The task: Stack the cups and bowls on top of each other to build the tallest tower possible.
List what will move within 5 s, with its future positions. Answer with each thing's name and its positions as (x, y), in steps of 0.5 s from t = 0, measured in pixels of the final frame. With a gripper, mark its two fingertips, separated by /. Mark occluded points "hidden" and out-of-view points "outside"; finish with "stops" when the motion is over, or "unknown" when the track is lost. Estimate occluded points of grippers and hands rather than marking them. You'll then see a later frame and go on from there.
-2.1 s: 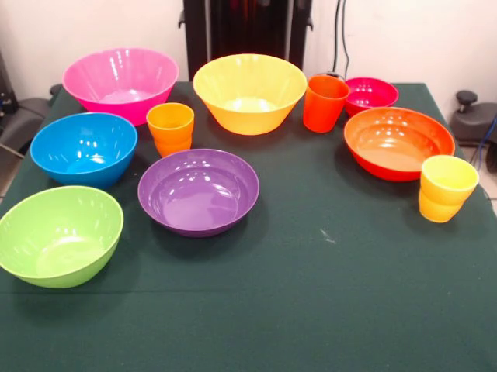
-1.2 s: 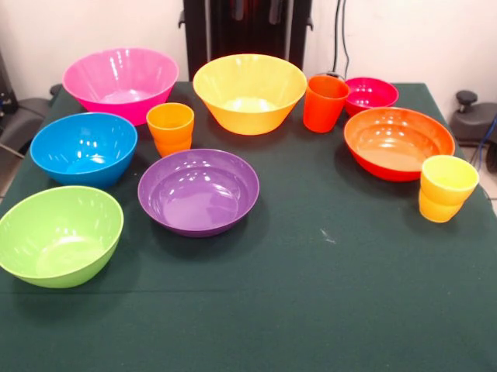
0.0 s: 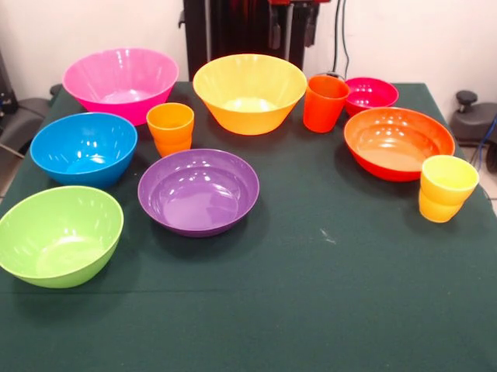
gripper: (306, 49)/(280, 49) (317, 61)/(293, 63) (319, 66)/(295, 68) (317, 77)/(291, 77) (304, 75)/(279, 72) (291, 68)/(267, 63) (290, 71)/(264, 69) (340, 72)/(314, 79) (396, 63)/(376, 78) (411, 52)/(396, 69) (411, 50)/(397, 67)

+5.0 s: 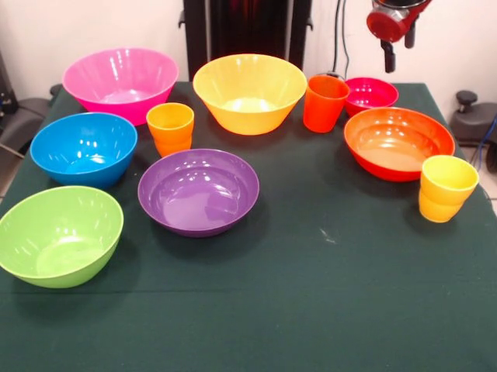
gripper: (411, 50)/(397, 67) (404, 54)/(390, 71) (380, 64)/(367, 80) (362, 61)/(351, 76) (356, 58)/(345, 74) (360, 58)/(349, 75) (367, 55)/(356, 72) (365, 58)/(355, 74) (356, 65)/(347, 81) (352, 69)/(344, 85) (356, 66)/(348, 83)

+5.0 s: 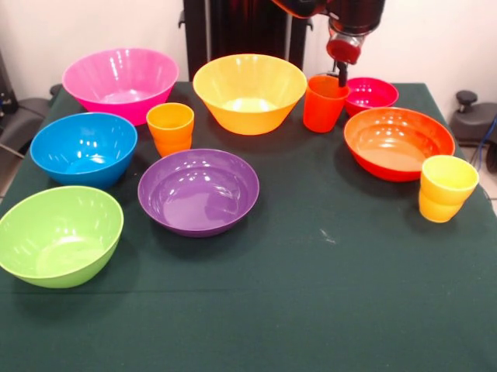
gripper: (356, 66)/(348, 83) (361, 67)/(353, 83) (370, 65)/(363, 81) (374, 55)/(369, 72) (369, 53)/(364, 69) (369, 55)/(364, 71) (366, 58)/(360, 74) (357, 66)/(351, 81) stops

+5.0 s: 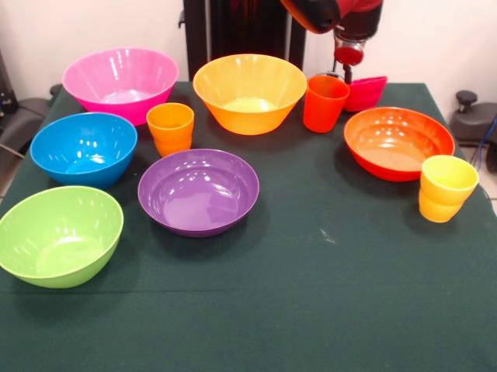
gripper: (356, 68)/(352, 84) (357, 68)/(353, 83) (361, 68)/(358, 83) (361, 69)/(358, 83) (360, 70)/(357, 84) (359, 73)/(356, 88) (359, 74)/(355, 88) (359, 74)/(356, 88) (359, 79)/(358, 82) (360, 81)/(360, 81) (363, 79)/(363, 79)

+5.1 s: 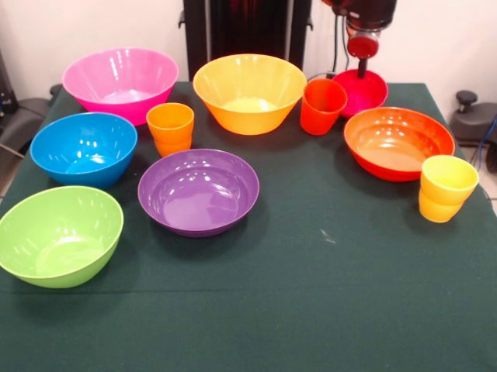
small crimson bowl: (359, 94) (365, 81) (393, 62) (397, 53) (387, 49) (379, 49) (367, 61) (360, 74) (359, 83) (349, 96) (337, 114)
red-orange cup: (322, 106) (318, 110) (314, 140) (312, 144) stops
yellow cup: (447, 188) (452, 195) (455, 198) stops
gripper: (365, 76)/(365, 77) (379, 61)/(379, 61) (405, 41)/(405, 41) (408, 30)/(408, 30) (397, 26)/(397, 26) (393, 23)/(393, 23) (377, 37)/(377, 37) (370, 51)/(370, 51) (368, 59)/(368, 59) (354, 76)/(354, 76) (345, 90)/(345, 90)

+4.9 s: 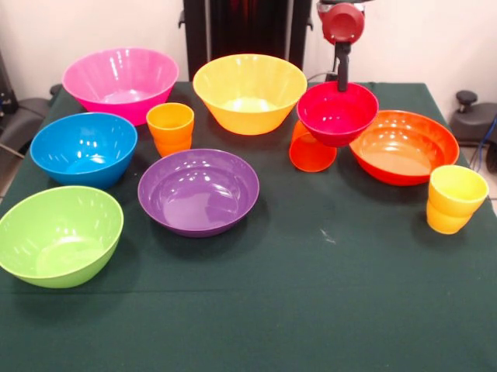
small crimson bowl: (337, 113) (337, 118) (330, 121) (306, 125) (311, 137) (332, 150) (323, 157) (312, 165) (319, 182) (323, 189) (306, 186)
gripper: (346, 88)/(346, 88) (346, 94)/(346, 94) (339, 97)/(339, 97) (315, 102)/(315, 102) (319, 112)/(319, 112) (340, 128)/(340, 128) (329, 134)/(329, 134) (316, 140)/(316, 140) (324, 161)/(324, 161) (327, 166)/(327, 166) (306, 163)/(306, 163)

